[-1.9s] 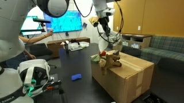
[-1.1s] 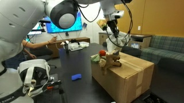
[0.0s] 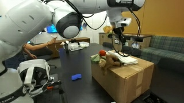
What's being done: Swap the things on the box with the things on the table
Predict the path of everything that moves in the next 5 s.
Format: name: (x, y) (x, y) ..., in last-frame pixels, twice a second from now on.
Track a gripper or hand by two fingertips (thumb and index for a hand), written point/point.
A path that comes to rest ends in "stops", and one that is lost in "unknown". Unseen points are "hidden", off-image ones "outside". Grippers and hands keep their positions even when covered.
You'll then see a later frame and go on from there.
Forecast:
hand on the left: (35, 56)/(37, 58) (35, 56)/(37, 58) (35, 56)/(37, 57) (35, 55)/(37, 57) (35, 55)/(37, 57) (36, 54)/(37, 56) (37, 54)/(39, 56) (38, 54)/(40, 56) (39, 54)/(41, 56) (41, 52)/(43, 54) (43, 51)/(45, 51)
hand on the right: (54, 39)/(57, 39) (48, 33)/(52, 34) (48, 31)/(51, 32) (48, 29)/(50, 30) (49, 28)/(52, 28) (51, 30)/(54, 30) (52, 34)/(54, 34) (48, 37)/(51, 37) (45, 40)/(48, 40) (44, 42)/(47, 42) (45, 44)/(47, 44)
gripper: (124, 45)/(121, 42) (120, 49)/(116, 44) (111, 61)/(109, 55) (105, 66)/(107, 60) (103, 57)/(104, 51) (106, 43)/(104, 39) (108, 39)/(102, 37) (112, 37)/(106, 36) (112, 41)/(106, 39) (112, 45)/(106, 44) (115, 49)/(109, 47)

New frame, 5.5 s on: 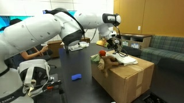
black rectangular block: (116, 53) (116, 53) (116, 53) (116, 53) (115, 53) (114, 51) (111, 51) (100, 56) (88, 62) (77, 67) (82, 71)
hand on the left: (45, 49)/(47, 49) (44, 51)/(46, 52) (42, 53)/(44, 55) (42, 54)/(43, 56) (42, 53)/(44, 56) (43, 53)/(44, 55) (42, 53)/(44, 55) (39, 54)/(41, 56) (36, 55)/(38, 57) (33, 56)/(35, 58) (34, 56)/(36, 58)
gripper: (116, 51)/(110, 49) (116, 53)/(110, 51) (117, 56)/(111, 53) (115, 55)/(113, 54) (115, 55)/(113, 54) (115, 52)/(112, 51) (109, 52)/(107, 51) (100, 45)/(97, 45) (85, 56)/(83, 55) (75, 67)/(72, 66) (78, 72)/(76, 70)

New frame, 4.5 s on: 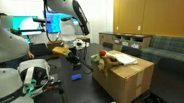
black rectangular block: (77, 67) (82, 71) (86, 85) (88, 97) stops
hand on the right: outside outside outside outside outside (30, 33)/(32, 34) (36, 36)/(38, 35) (38, 37)/(41, 37) (38, 39)/(41, 39) (38, 41)/(41, 40) (38, 42)/(40, 41)
gripper: (75, 67)/(73, 66) (78, 71)/(76, 70) (84, 76)/(82, 74) (85, 77)/(80, 72) (83, 70)/(78, 65) (88, 55)/(82, 53) (96, 48)/(90, 47) (101, 47)/(94, 47) (102, 48)/(96, 48) (103, 51)/(97, 50) (103, 52)/(97, 52)

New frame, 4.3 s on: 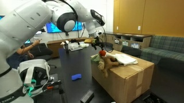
red plush radish with green leaves: (99, 56) (99, 56) (100, 56) (100, 56) (100, 56) (97, 56) (89, 57) (78, 64) (74, 71) (75, 75) (76, 81)
hand on the right: (38, 40)/(41, 40) (38, 41)/(41, 41) (38, 42)/(40, 42) (37, 43)/(40, 43) (36, 43)/(38, 43) outside outside outside outside outside outside
gripper: (103, 50)/(97, 50) (103, 52)/(97, 51) (105, 54)/(98, 53) (106, 55)/(102, 54) (106, 54)/(104, 54) (102, 53)/(101, 53) (93, 53)/(92, 53) (82, 61)/(81, 60) (78, 69)/(78, 68) (78, 72)/(76, 70) (78, 74)/(75, 69)

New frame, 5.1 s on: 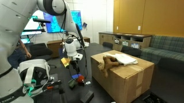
gripper: (78, 74)/(74, 69) (74, 70)/(71, 66) (74, 71)/(72, 66) (74, 75)/(72, 70) (74, 76)/(73, 71) (75, 77)/(73, 73) (75, 77)/(73, 72) (73, 75)/(71, 71) (74, 75)/(71, 71) (75, 76)/(73, 72) (76, 78)/(73, 73)

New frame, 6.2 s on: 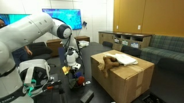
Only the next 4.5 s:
blue block: (77, 76) (77, 75) (77, 67) (77, 58) (79, 49) (90, 42) (98, 44) (103, 48) (104, 53) (103, 55)
hand on the left: (31, 53)/(32, 55) (31, 53)/(32, 55) (30, 54)/(31, 56) (29, 54)/(30, 57) (28, 55)/(29, 57) stops
hand on the right: outside outside outside outside (29, 32)/(32, 33) (35, 35)/(38, 35) (37, 39)/(40, 40) (38, 42)/(41, 42) (39, 42)/(41, 43) outside
gripper: (76, 81)/(74, 77) (76, 79)/(75, 78) (73, 76)/(73, 76) (72, 64)/(71, 64) (79, 52)/(78, 52) (90, 46)/(90, 46) (98, 48)/(97, 47) (102, 53)/(102, 52) (104, 55)/(102, 53) (104, 54)/(101, 51)

